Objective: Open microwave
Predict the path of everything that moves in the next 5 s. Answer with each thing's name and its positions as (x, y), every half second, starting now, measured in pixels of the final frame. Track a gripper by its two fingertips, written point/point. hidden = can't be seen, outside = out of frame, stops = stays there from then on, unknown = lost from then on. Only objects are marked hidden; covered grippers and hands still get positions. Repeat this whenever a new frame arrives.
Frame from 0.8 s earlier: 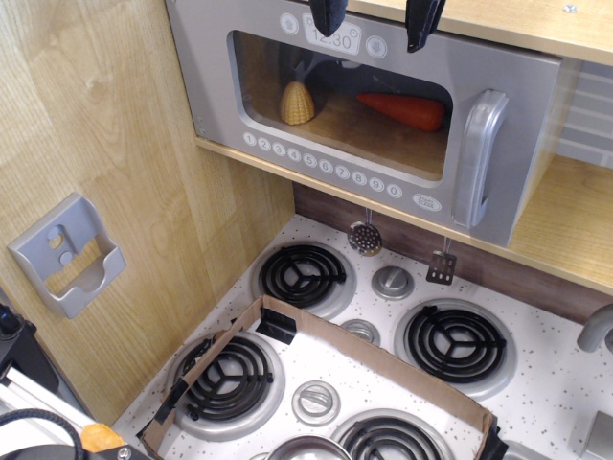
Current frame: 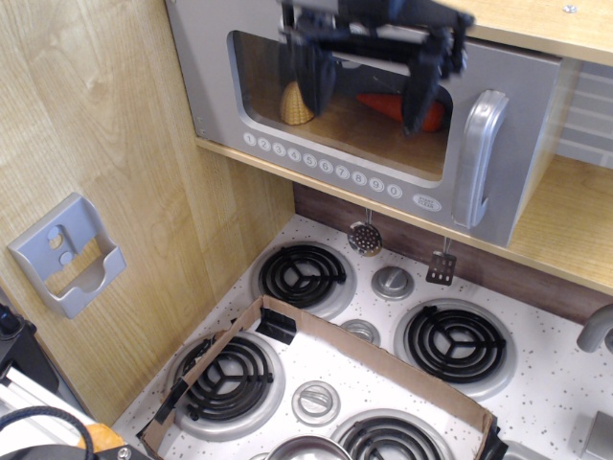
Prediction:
grey microwave door: (354, 113) (354, 113) (354, 113) (354, 113) (354, 113) (350, 118) (343, 126) (340, 129) stops
black robot gripper: (315, 115)/(411, 133) (351, 199)/(448, 217) (400, 214)/(491, 234) (420, 198)/(503, 218) (431, 184)/(490, 199) (431, 206)/(470, 215) (411, 240)/(451, 246) (444, 310)/(533, 328) (521, 337)/(598, 363) (599, 270)/(611, 295) (547, 198)/(611, 223)

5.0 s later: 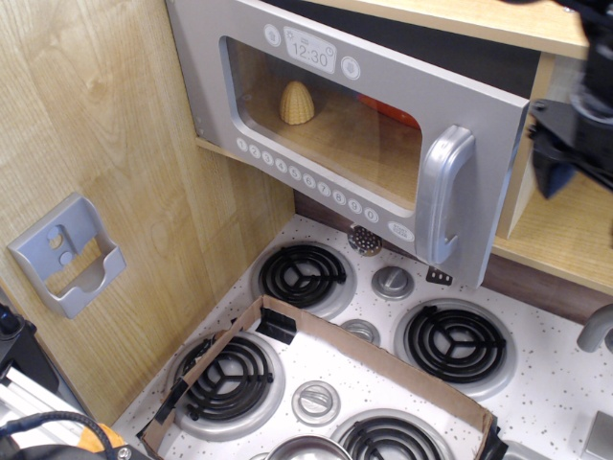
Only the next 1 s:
grey microwave door: (339, 130) (298, 165) (258, 199)
black robot gripper: (547, 198)/(611, 223) (444, 237)/(512, 267) (341, 276)/(410, 311)

